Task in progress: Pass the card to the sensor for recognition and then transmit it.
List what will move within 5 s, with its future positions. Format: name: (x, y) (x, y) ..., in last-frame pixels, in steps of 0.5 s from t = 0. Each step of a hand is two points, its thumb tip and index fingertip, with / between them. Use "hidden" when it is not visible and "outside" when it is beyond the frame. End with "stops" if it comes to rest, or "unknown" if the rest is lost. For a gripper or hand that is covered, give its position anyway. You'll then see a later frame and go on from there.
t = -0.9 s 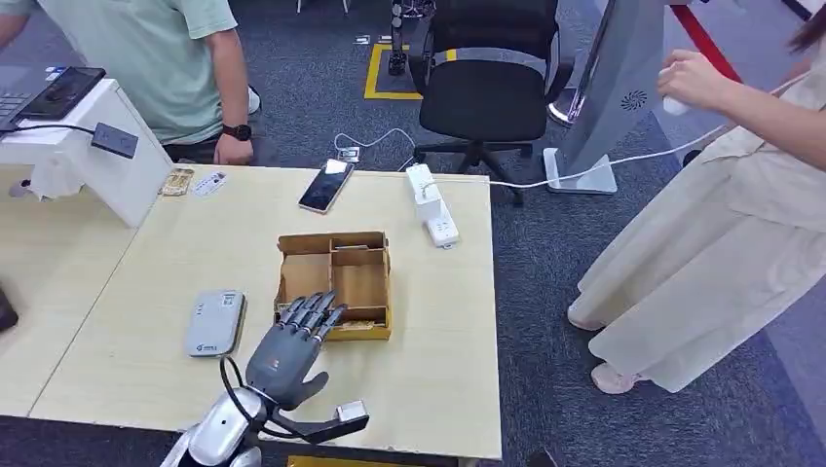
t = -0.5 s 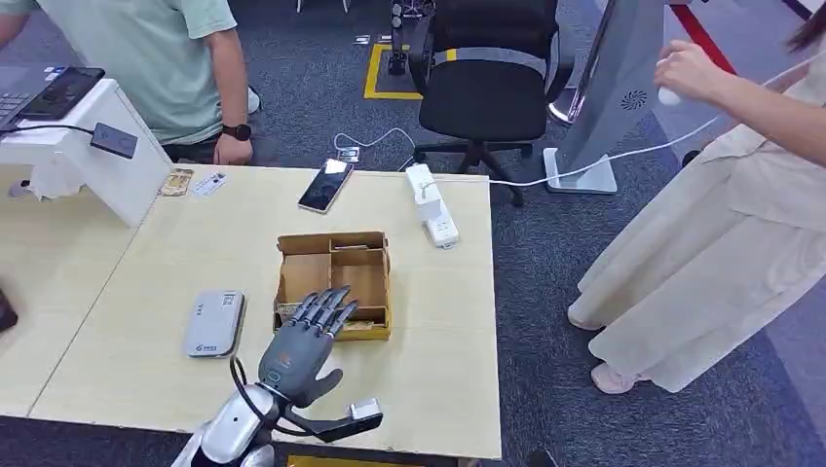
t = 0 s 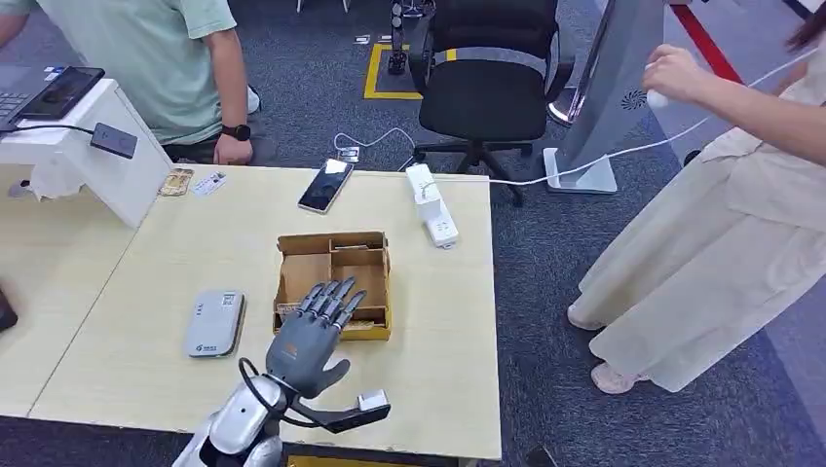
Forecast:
small tan card: (354, 326) (354, 326) (354, 326) (354, 326) (354, 326) (354, 326) (354, 326) (354, 326) (354, 325) (351, 307) (318, 270)
gray robot hand: (347, 362)/(364, 293) (347, 362)/(365, 294) (348, 362)/(366, 295) (352, 357)/(370, 288) (354, 355)/(370, 285) (355, 359)/(372, 289) (356, 349)/(370, 298) (358, 340)/(367, 308) (359, 330)/(365, 317) (357, 313)/(362, 301) (321, 275)/(325, 264)
human hand on the right: (659, 55)/(648, 61) (654, 59)/(643, 64) (656, 52)/(644, 57) (653, 50)/(640, 55) (650, 55)/(638, 61) (645, 59)/(632, 64) (649, 49)/(636, 55) (652, 40)/(639, 45) (656, 30)/(643, 35) (651, 7)/(638, 13) outside

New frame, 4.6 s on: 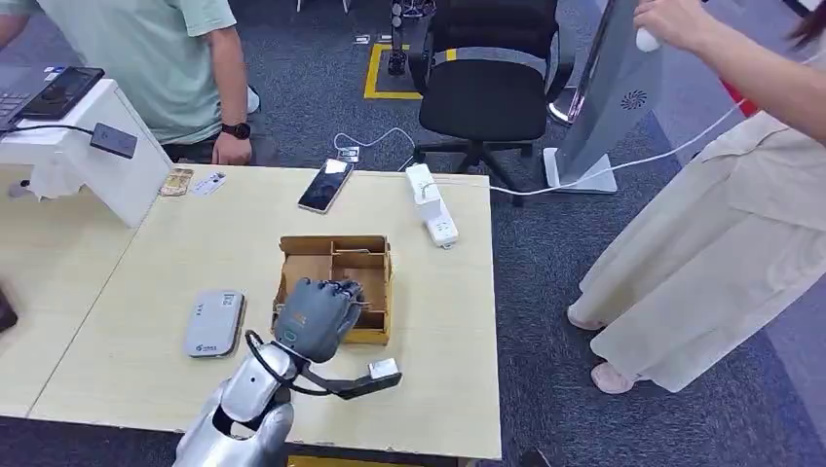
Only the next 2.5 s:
small tan card: (351, 303) (310, 261) (269, 219) (225, 183) (209, 168) (219, 172)
gray robot hand: (356, 310)/(361, 298) (312, 267)/(316, 256) (268, 224)/(270, 213) (223, 188)/(221, 178) (204, 175)/(197, 165) (214, 179)/(204, 172)
human hand on the left: (217, 163)/(228, 169) (229, 156)/(238, 167) (241, 150)/(247, 166) (242, 164)/(243, 179) (235, 180)/(231, 186) (230, 178)/(230, 184)

